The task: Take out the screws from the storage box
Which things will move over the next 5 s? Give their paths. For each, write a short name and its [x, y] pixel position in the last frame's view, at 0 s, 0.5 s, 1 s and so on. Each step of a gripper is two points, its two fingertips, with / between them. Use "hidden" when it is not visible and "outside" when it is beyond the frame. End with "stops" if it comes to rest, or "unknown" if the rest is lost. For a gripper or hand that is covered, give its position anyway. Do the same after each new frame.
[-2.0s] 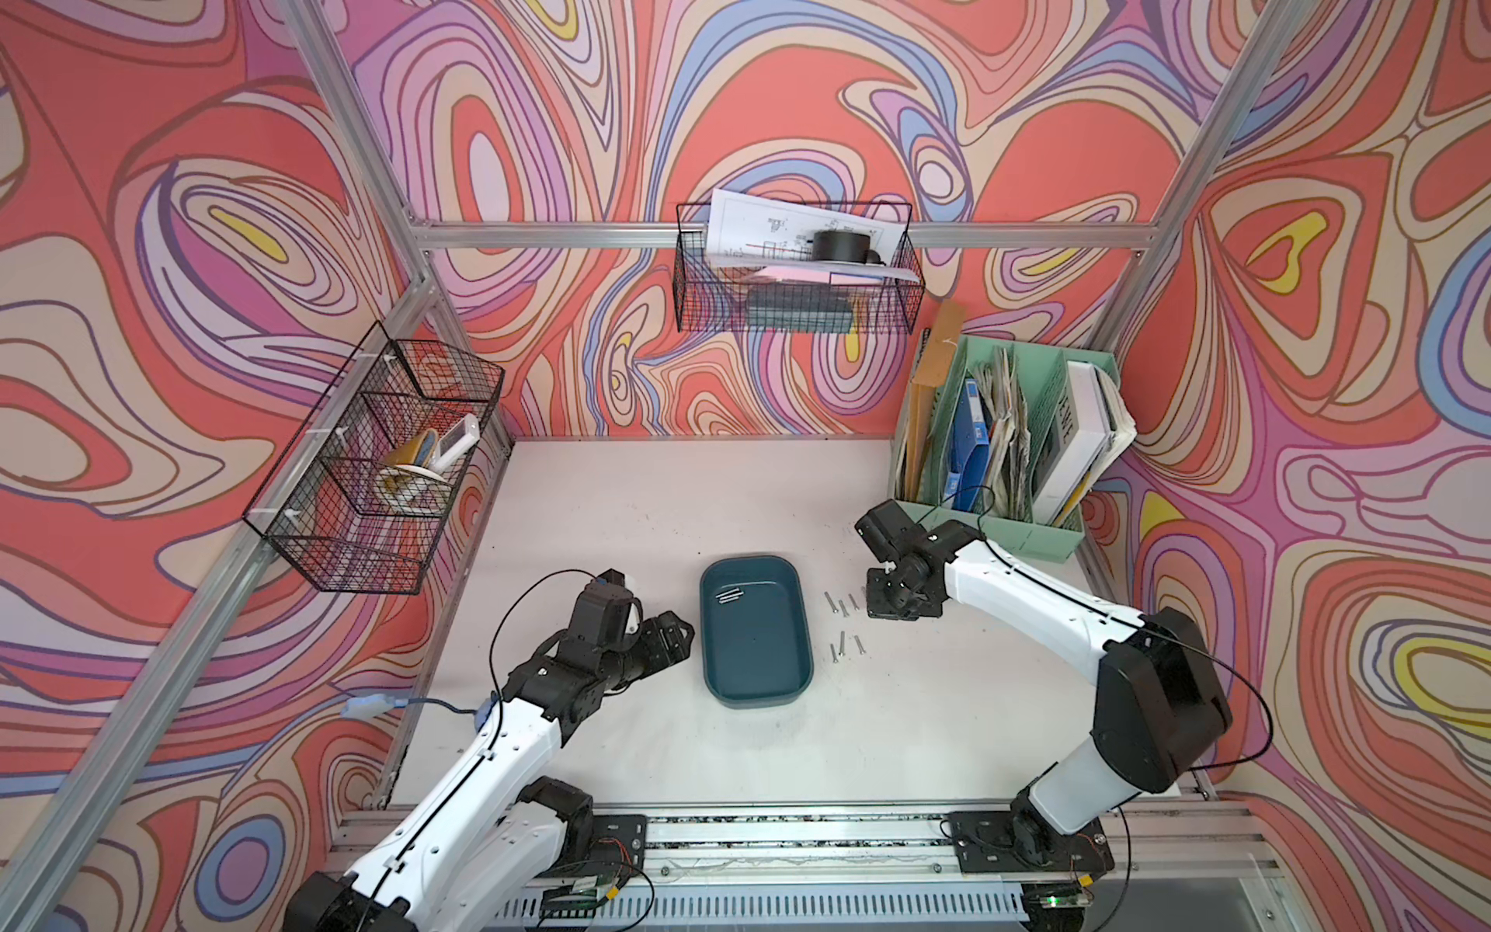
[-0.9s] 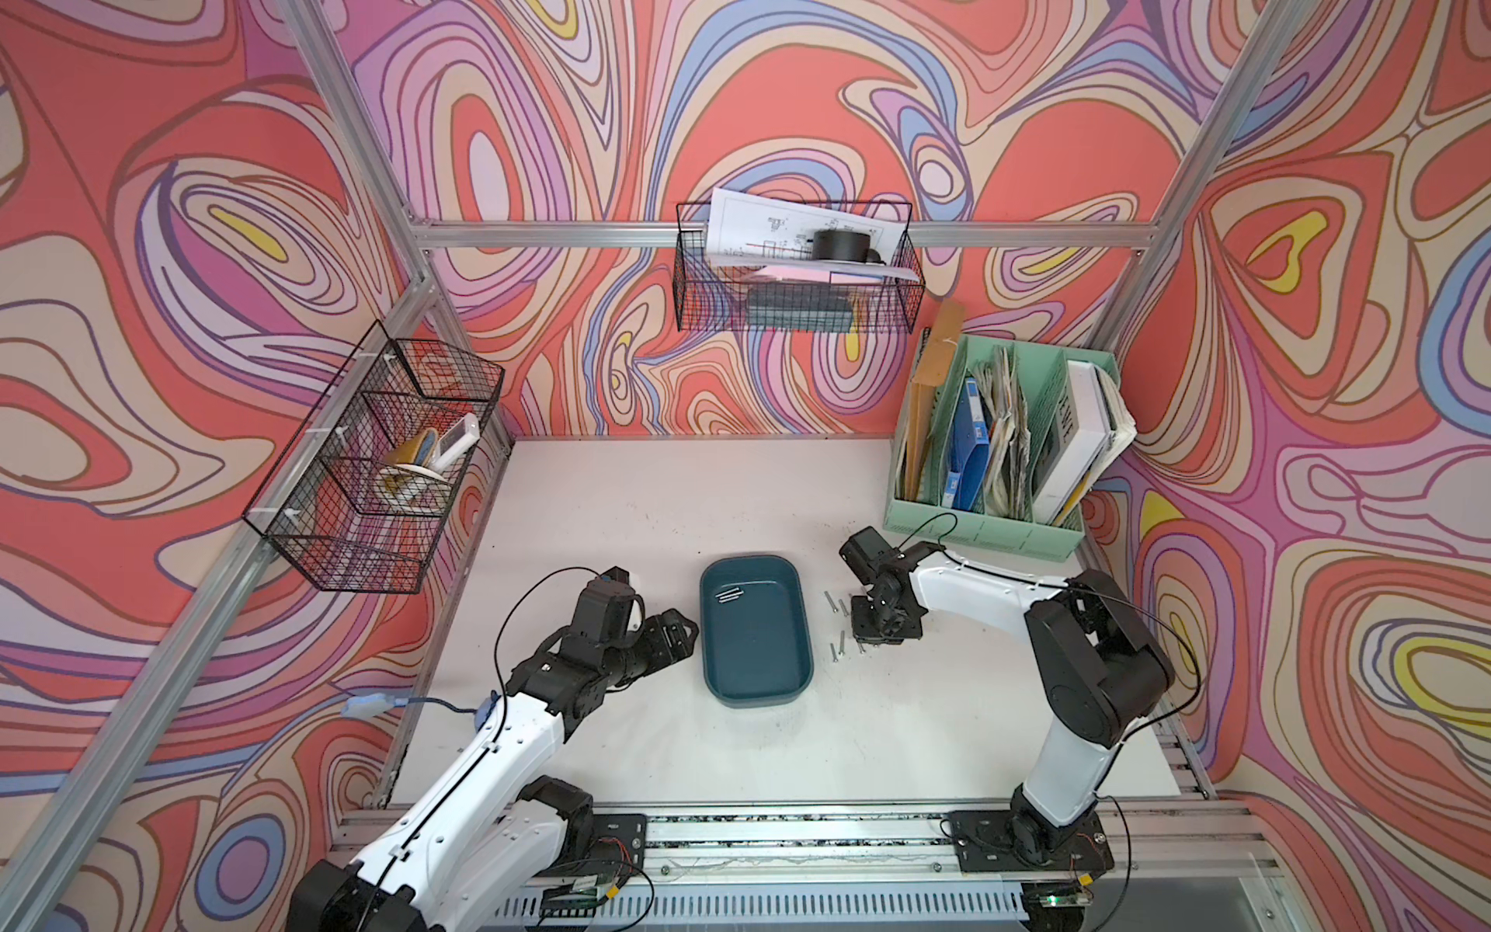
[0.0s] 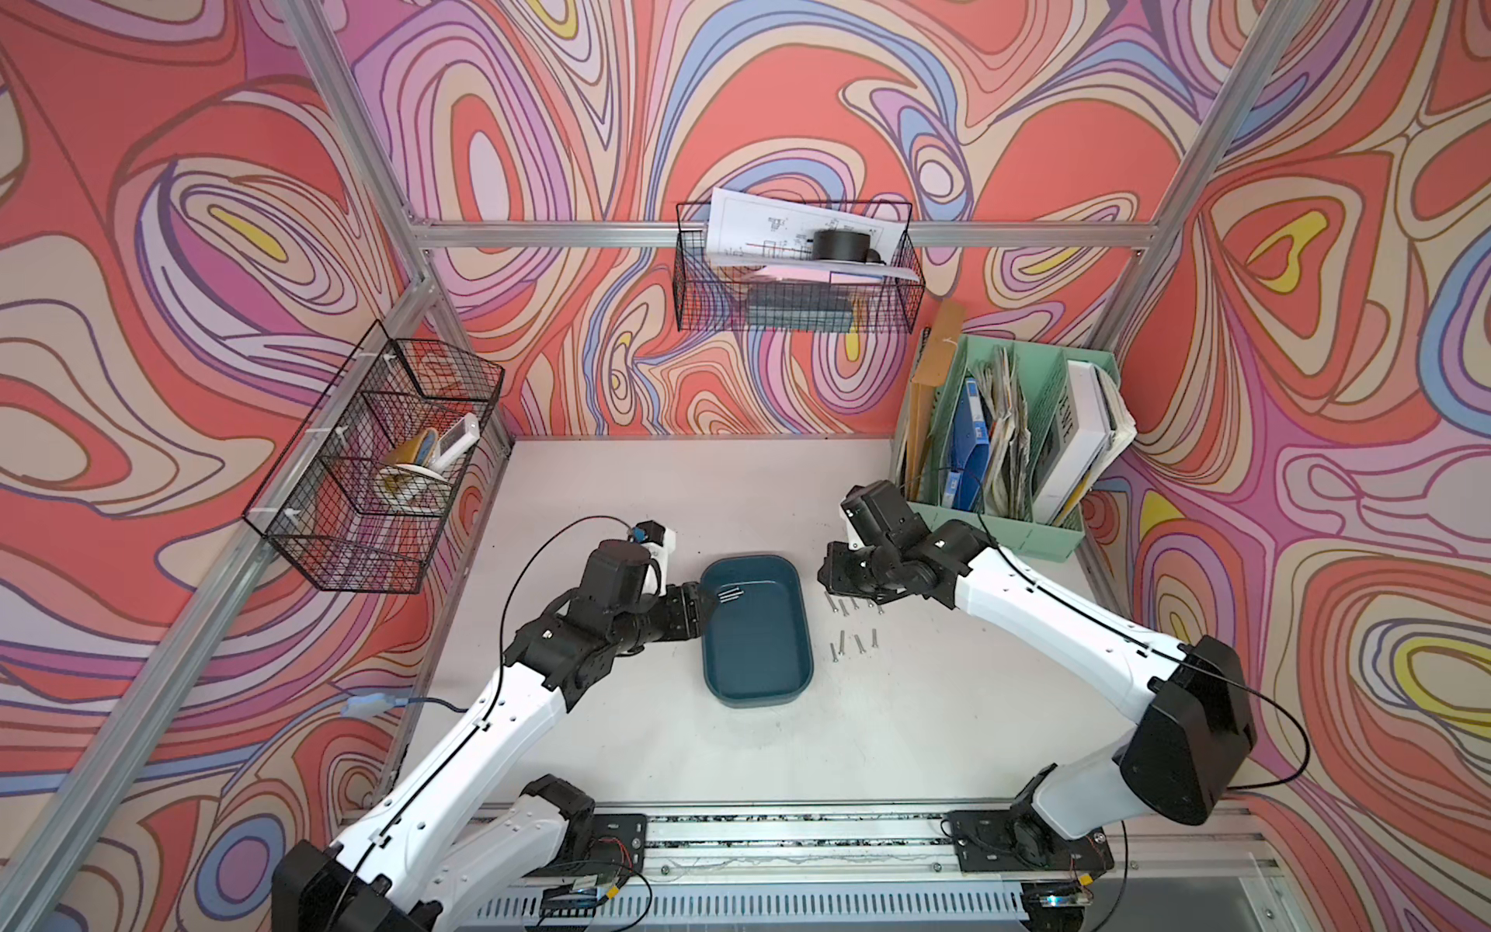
robot's left gripper: [688, 603]/[719, 600] [726, 597]/[757, 613] [732, 596]/[758, 620] [723, 600]/[743, 622] [725, 599]/[741, 615] [726, 595]/[742, 609] [733, 605]/[748, 617] [729, 609]/[746, 620] [739, 612]/[756, 623] [745, 616]/[755, 622] [749, 622]/[754, 625]
robot's right gripper: [822, 576]/[832, 578] [848, 585]/[857, 586] [868, 591]/[877, 593] [877, 599]/[887, 601] stops

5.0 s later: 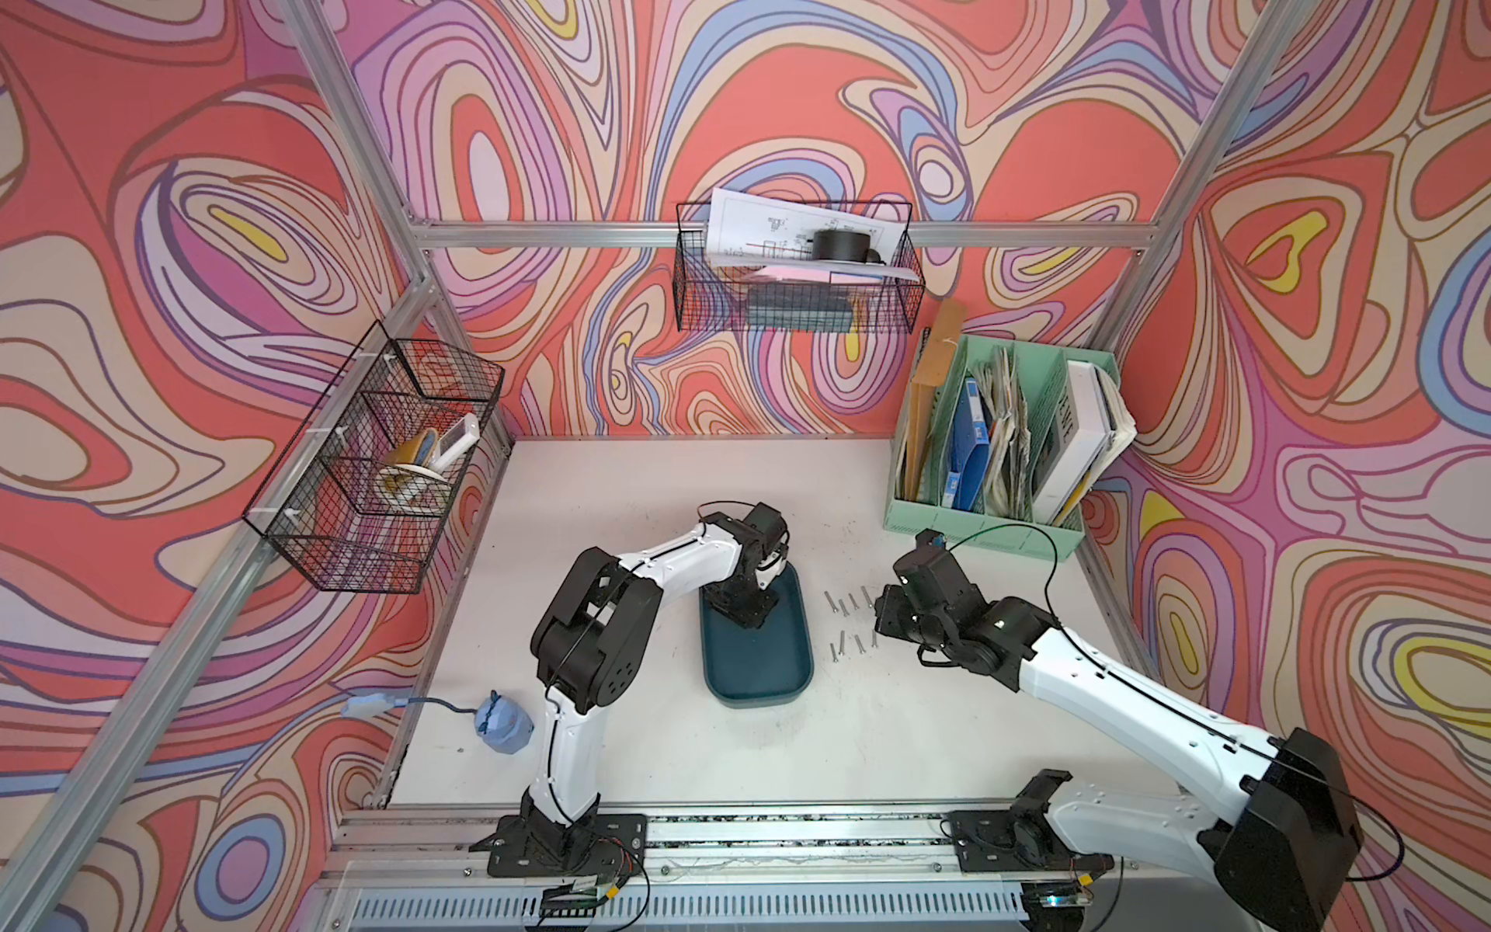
robot's left gripper: [749, 622]/[754, 625] [748, 610]/[753, 612] [781, 605]/[786, 606] [839, 610]/[845, 608] [823, 637]/[829, 636] [827, 636]/[833, 636] [821, 635]/[828, 635] [826, 606]/[853, 604] [691, 578]/[735, 564] [655, 657]/[690, 638] [661, 663]/[696, 643]
robot's right gripper: [879, 605]/[888, 607] [881, 605]/[890, 608] [916, 600]/[926, 603] [966, 608]/[976, 614] [970, 615]/[981, 621] [970, 620]/[980, 626] [971, 624]/[983, 630] [956, 620]/[970, 627] [879, 586]/[891, 587] [762, 587]/[762, 586] [755, 581]/[755, 581]

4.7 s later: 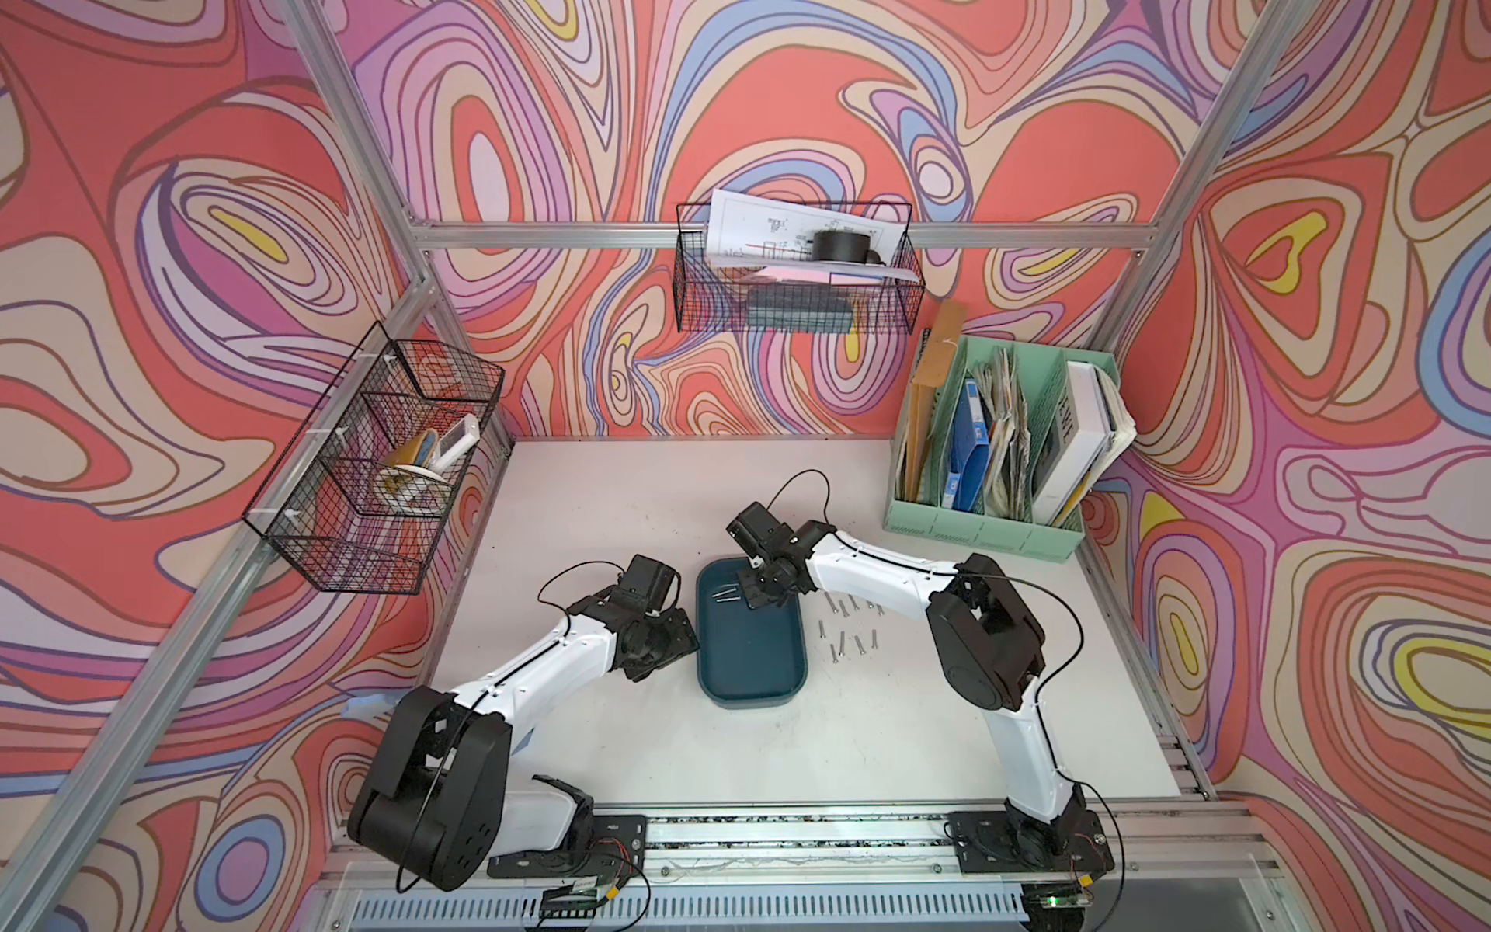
small silver screw: [727, 589] [727, 592] hidden hidden hidden hidden hidden [743, 629] hidden hidden hidden
robot's right gripper: [760, 588]/[760, 588] [751, 585]/[751, 585] [737, 601]/[738, 601] [744, 616]/[748, 614] [725, 616]/[735, 611] [728, 627]/[738, 621] [729, 625]/[730, 624] [744, 615]/[745, 615] [739, 632]/[751, 625] [740, 642]/[747, 638] [746, 641]/[746, 640]

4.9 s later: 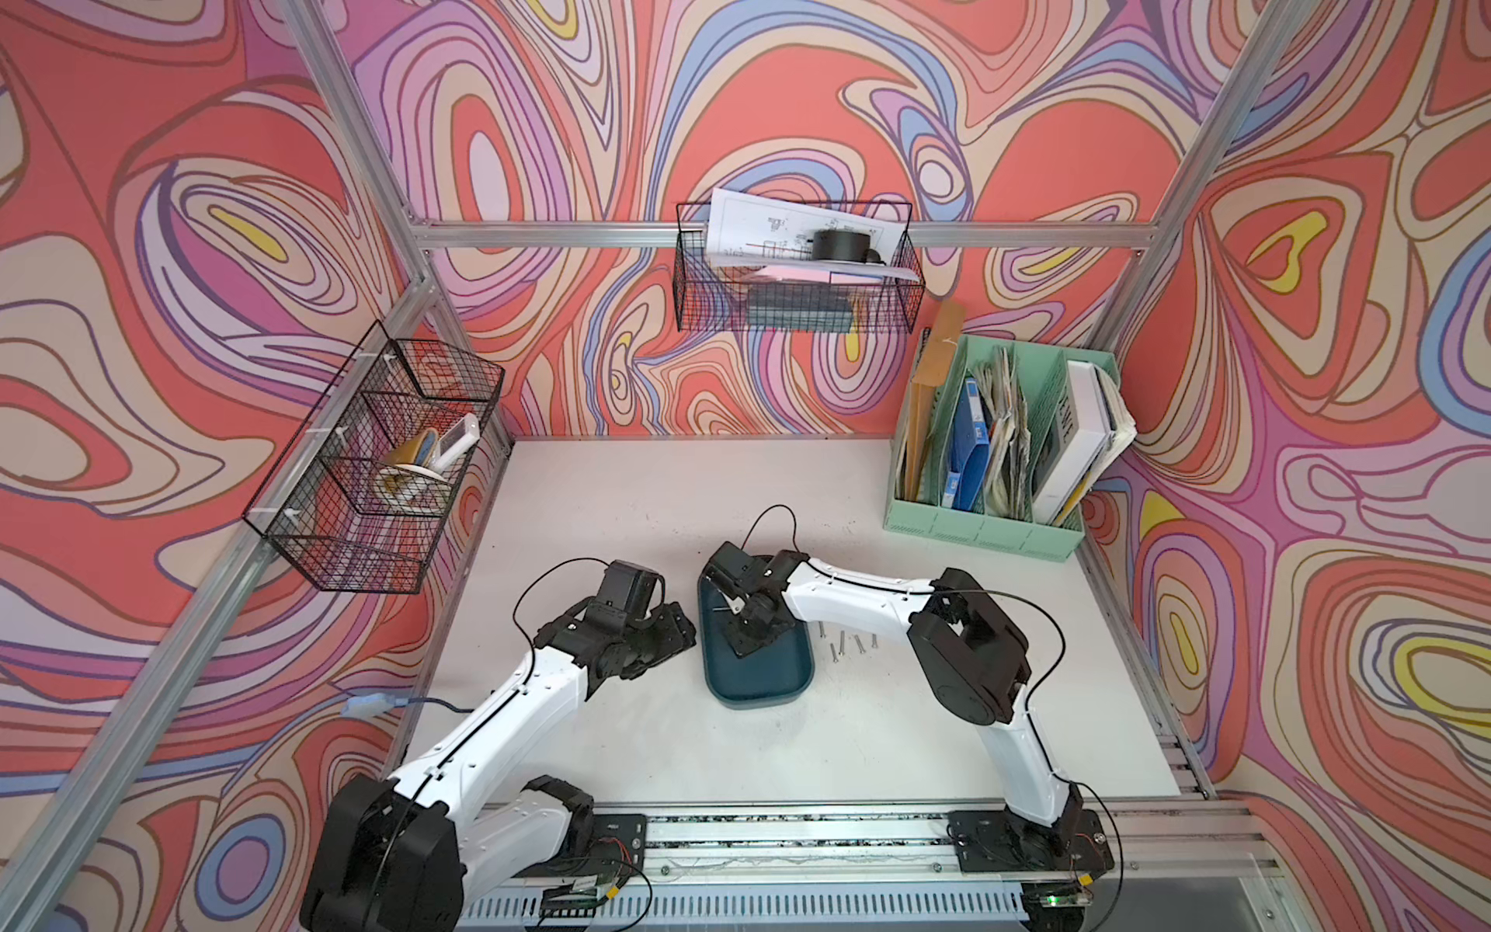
robot's right gripper: [746, 641]/[747, 640] [752, 636]/[752, 636] [788, 595]/[788, 595] [894, 634]/[895, 634] [886, 643]/[890, 643] [866, 598]/[879, 598] [750, 594]/[762, 588] [736, 600]/[751, 592] [724, 613]/[740, 605] [724, 610]/[725, 609] [740, 630]/[742, 629]

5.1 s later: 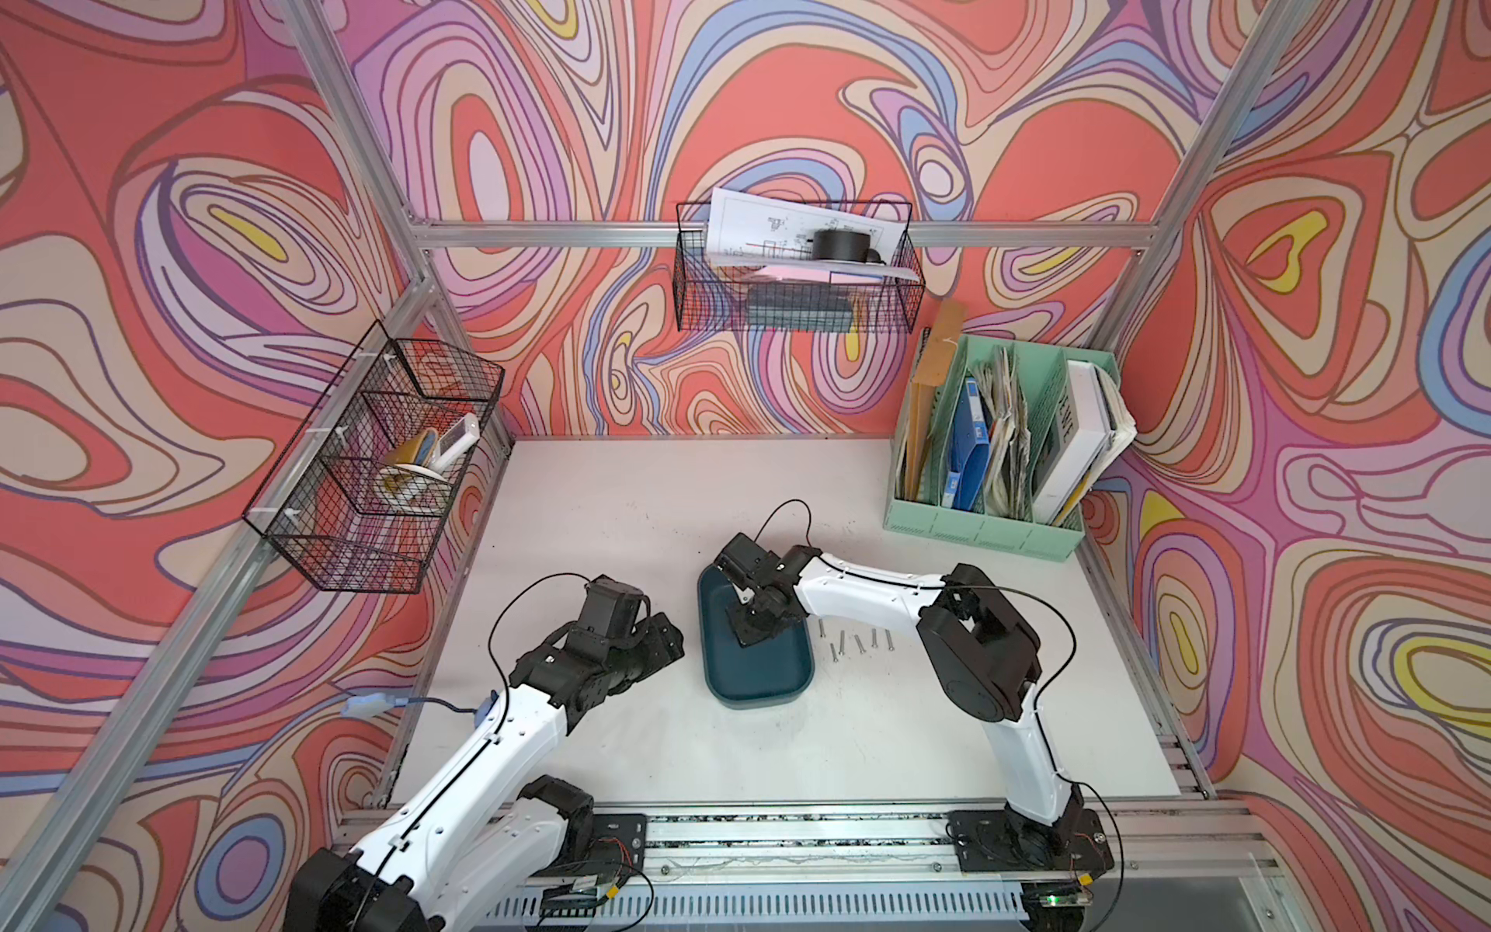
small silver screw: hidden hidden hidden [869, 629] [1064, 693] [1091, 737] [1131, 761] hidden hidden hidden hidden
robot's left gripper: [643, 658]/[680, 635] [644, 660]/[681, 637] [644, 659]/[680, 636] [645, 656]/[681, 634] [651, 651]/[687, 631] [660, 638]/[696, 620] [664, 631]/[700, 614] [627, 604]/[681, 590] [572, 573]/[633, 556] [563, 569]/[620, 564] [554, 564]/[612, 557]
robot's right gripper: [748, 631]/[749, 631] [753, 637]/[759, 635] [755, 631]/[757, 630] [832, 574]/[833, 574] [897, 623]/[898, 623] [921, 596]/[932, 600] [978, 615]/[995, 625] [955, 590]/[979, 604] [943, 550]/[1004, 563] stops

